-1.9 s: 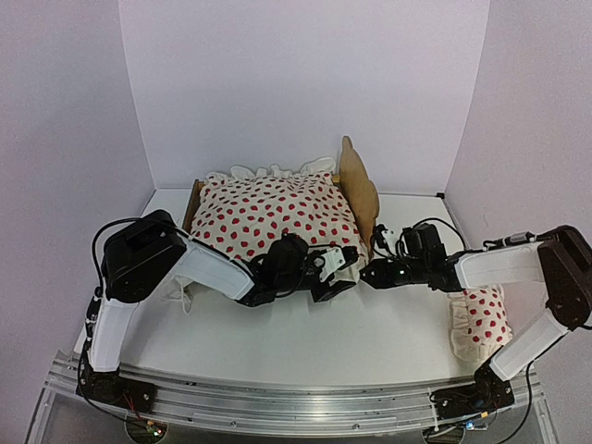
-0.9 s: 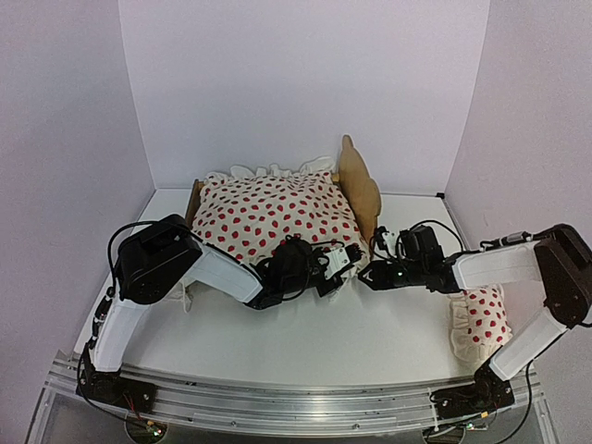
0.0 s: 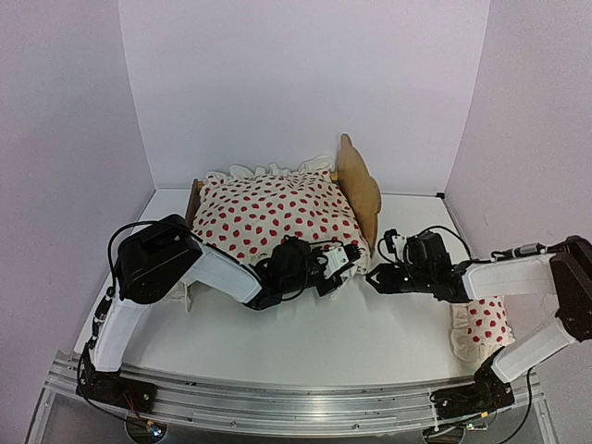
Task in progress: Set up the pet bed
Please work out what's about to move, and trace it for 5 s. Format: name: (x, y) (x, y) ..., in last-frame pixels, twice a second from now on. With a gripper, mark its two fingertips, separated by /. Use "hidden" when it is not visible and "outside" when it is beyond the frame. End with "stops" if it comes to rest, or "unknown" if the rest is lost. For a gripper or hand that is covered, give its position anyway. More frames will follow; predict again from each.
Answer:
robot's left gripper: (350, 264)/(351, 264) (352, 263)/(352, 264) (349, 260)/(349, 261) (344, 256)/(345, 256) (334, 270)/(340, 282) (326, 282)/(335, 296) (332, 289)/(334, 293) (335, 289)/(335, 290) (330, 293)/(330, 293) (319, 301)/(319, 302) (319, 302)/(319, 302)
robot's right gripper: (367, 277)/(377, 277) (360, 283)/(369, 279) (358, 269)/(363, 267) (363, 270)/(363, 270) (359, 275)/(359, 275) (355, 272)/(355, 272) (354, 272)/(355, 272) (358, 270)/(358, 270) (373, 233)/(374, 233) (381, 221)/(381, 221) (383, 237)/(384, 236)

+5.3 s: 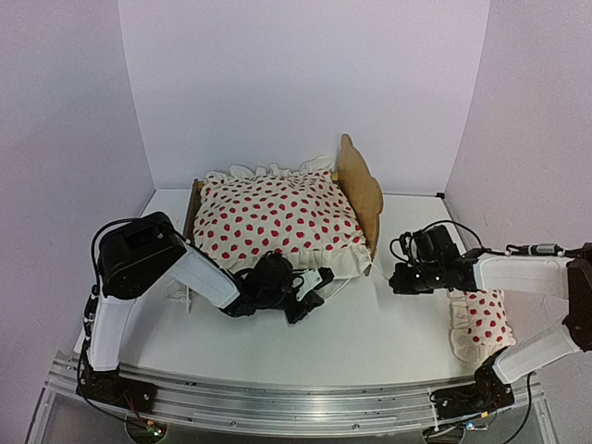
robot's left gripper: (321, 303)/(322, 303) (321, 306)/(325, 317) (284, 287)/(287, 307) (184, 232)/(197, 245) (162, 287)/(170, 300) (167, 282)/(171, 290) (171, 276)/(171, 277) (168, 279)/(172, 291) (176, 284)/(176, 284) (187, 245)/(187, 246) (202, 220)/(203, 221)
robot's right gripper: (391, 282)/(391, 282) (387, 291)/(395, 292) (394, 250)/(412, 254) (352, 228)/(373, 228) (251, 271)/(269, 264) (211, 291)/(226, 286) (203, 291)/(220, 285) (212, 276)/(228, 258) (220, 270)/(233, 249) (225, 255)/(234, 242) (251, 232)/(251, 232)

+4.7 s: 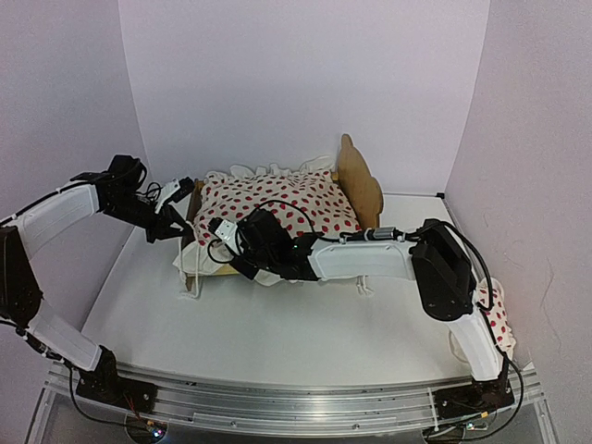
robot's left gripper: (192, 232)/(192, 232) (205, 217)/(206, 217) (203, 216)/(203, 217) (207, 208)/(207, 208) (193, 203)/(193, 204) (217, 215)/(217, 215) (219, 226)/(219, 227) (222, 240)/(222, 240) (229, 245)/(229, 246) (236, 245)/(236, 245) (225, 248)/(228, 259)
robot's right gripper: (236, 249)/(237, 248) (265, 210)/(265, 210) (267, 209)/(267, 209) (267, 212)/(267, 212) (267, 217)/(268, 217) (269, 223)/(270, 222) (269, 223)/(270, 223) (269, 225)/(270, 225) (270, 225)/(270, 225) (270, 225)/(271, 225) (265, 230)/(269, 228)

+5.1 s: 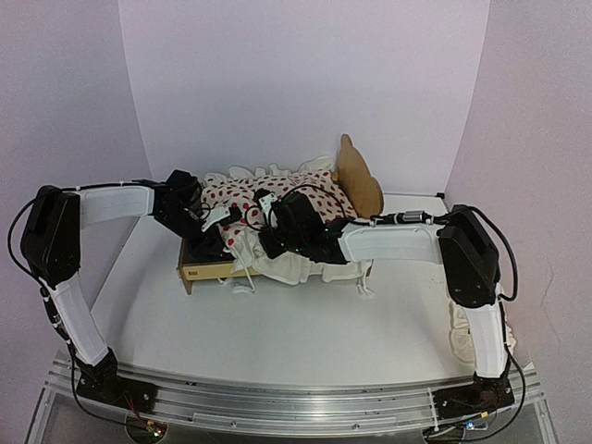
wooden pet bed frame: (290, 227) (290, 227) (290, 227) (290, 227) (291, 224) (291, 219) (291, 214) (291, 209) (290, 207) (289, 205) (293, 211)
large strawberry-print cushion with ties: (285, 221) (283, 222) (282, 222) (281, 222) (283, 219) (286, 214) (288, 209) (290, 206) (290, 204) (290, 203) (292, 208)
robot's left gripper: (223, 247)/(227, 259) (207, 242)/(210, 266) (200, 259)/(198, 279) (200, 255)/(198, 279) (204, 263)/(205, 283) (210, 272)/(210, 276) (218, 259)/(218, 260) (222, 255)/(222, 257) (221, 251)/(221, 253) (223, 248)/(223, 249) (225, 259)/(226, 260)
robot's right gripper: (263, 234)/(269, 230) (257, 250)/(274, 239) (260, 286)/(274, 274) (236, 295)/(249, 284) (232, 302)/(244, 293) (229, 298)/(242, 289) (230, 296)/(243, 285) (208, 286)/(219, 277) (207, 275)/(216, 269) (213, 265)/(213, 265) (228, 281)/(228, 280)

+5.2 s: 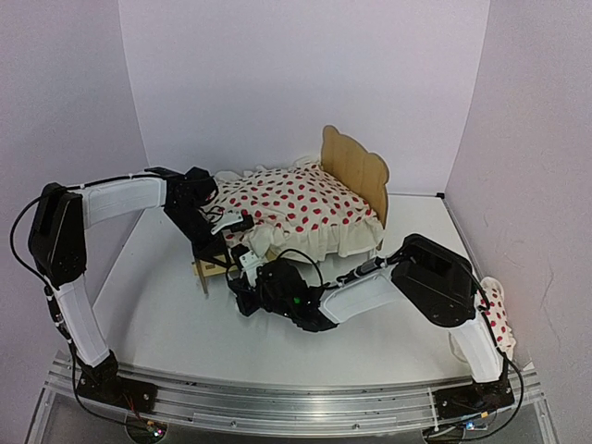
large strawberry-print cushion with ties: (292, 210) (292, 218) (291, 218) (291, 219) (288, 219) (280, 220) stops
robot's left gripper: (228, 263)/(229, 265) (229, 269)/(231, 275) (225, 249)/(227, 260) (232, 248)/(234, 256) (209, 242)/(209, 242) (195, 250)/(196, 255) (199, 247)/(196, 265) (213, 287)/(208, 305) (221, 298)/(215, 317) (216, 293)/(213, 313) (215, 282)/(213, 303)
robot's right gripper: (230, 285)/(231, 285) (232, 298)/(233, 298) (233, 309)/(233, 309) (237, 309)/(237, 309) (237, 315)/(237, 314) (232, 320)/(232, 319) (228, 328)/(229, 327) (253, 341)/(263, 335) (263, 327)/(271, 322) (255, 333)/(262, 327) (266, 326)/(266, 326)

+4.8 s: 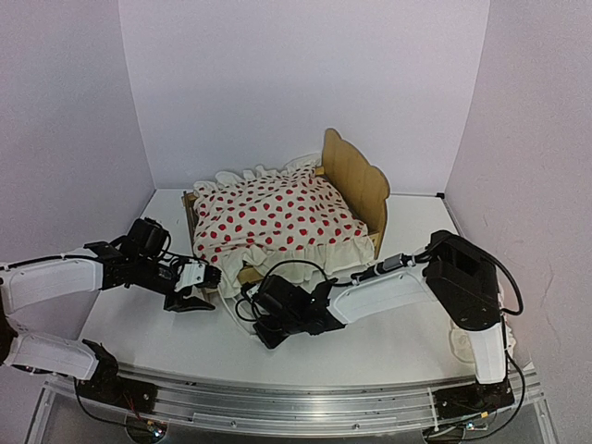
robot's left gripper: (215, 287)/(213, 307) (213, 277)/(212, 298) (206, 287)/(205, 308) (212, 269)/(218, 281) (216, 310)/(224, 311) (217, 308)/(224, 306) (220, 301)/(224, 300) (222, 304)/(223, 304) (220, 305)/(220, 306) (212, 303)/(213, 304) (218, 305)/(223, 307)
robot's right gripper: (262, 329)/(262, 329) (259, 314)/(260, 314) (237, 349)/(243, 344) (261, 335)/(268, 329) (260, 329)/(271, 318) (260, 340)/(271, 326) (261, 338)/(270, 326) (259, 328)/(259, 328) (237, 306)/(237, 306) (220, 293)/(221, 293) (217, 302)/(217, 302)

